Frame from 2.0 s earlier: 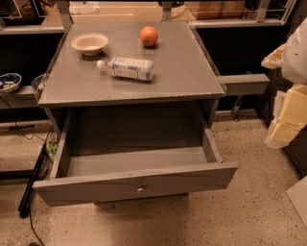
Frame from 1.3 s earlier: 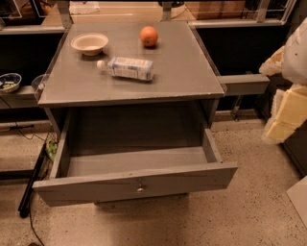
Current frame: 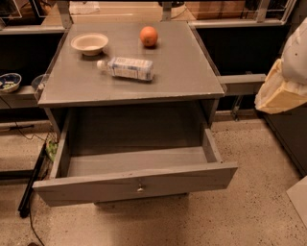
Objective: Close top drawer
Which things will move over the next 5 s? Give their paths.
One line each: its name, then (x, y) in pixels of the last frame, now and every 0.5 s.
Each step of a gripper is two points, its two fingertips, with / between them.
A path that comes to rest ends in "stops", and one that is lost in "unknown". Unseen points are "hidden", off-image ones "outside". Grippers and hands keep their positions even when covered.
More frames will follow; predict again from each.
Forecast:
cream robot gripper: (256, 100)/(257, 108) (259, 96)/(260, 104) (269, 100)/(270, 107) (274, 101)/(274, 107) (278, 101)/(278, 107) (285, 114)/(285, 120) (293, 139)/(292, 144) (289, 163)/(288, 169) (282, 175)/(281, 181) (259, 198)/(259, 204) (249, 199)/(249, 205)

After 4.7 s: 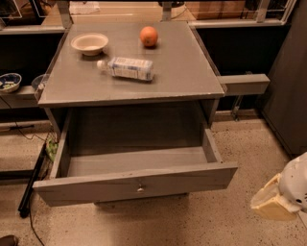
gray wooden drawer: (136, 153) (136, 153) (136, 153) (136, 153) (136, 153) (136, 153) (136, 153) (136, 150) (135, 146) stops
cream robot gripper: (252, 201)/(252, 208) (247, 198)/(247, 203) (237, 194)/(236, 199) (223, 189)/(223, 194) (210, 185)/(209, 190) (210, 183)/(208, 188) (204, 178)/(202, 182) (200, 172)/(198, 176) (195, 165)/(193, 169) (194, 163)/(192, 167) (189, 159)/(188, 162)

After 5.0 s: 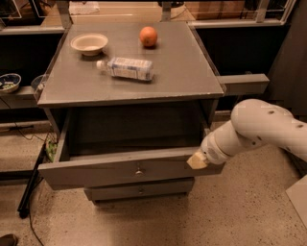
gray wooden drawer: (135, 144) (134, 139) (134, 138) (134, 138) (134, 137) (134, 137) (134, 136) (134, 135) (134, 133) (134, 131) (134, 129)
cream robot gripper: (189, 159)/(188, 162) (182, 149)/(180, 153) (181, 150)/(179, 153) (183, 155)/(181, 159) (185, 161)/(183, 164) (181, 154)/(179, 158) (177, 148)/(175, 152) (174, 145)/(172, 148) (168, 142)/(166, 145) (162, 138)/(160, 141) (159, 134)/(157, 137)

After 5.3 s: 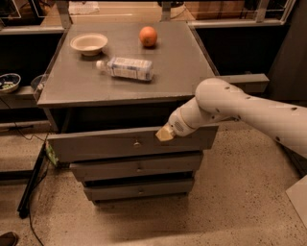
cream robot gripper: (158, 132)/(156, 135) (154, 125)/(152, 129) (154, 125)/(153, 128) (148, 132)/(148, 136) (143, 138)/(145, 142) (144, 141)/(146, 146) (146, 144)/(149, 148) (150, 139)/(151, 143) (155, 133)/(155, 137) (155, 136)/(154, 139) (152, 141)/(151, 144)

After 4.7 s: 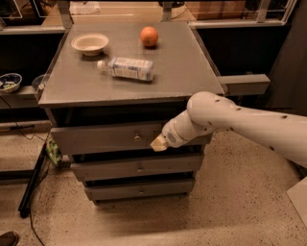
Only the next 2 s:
cream robot gripper: (153, 142)/(151, 146) (152, 140)/(151, 143) (152, 137)/(150, 140) (151, 133)/(149, 137) (150, 130)/(149, 133)

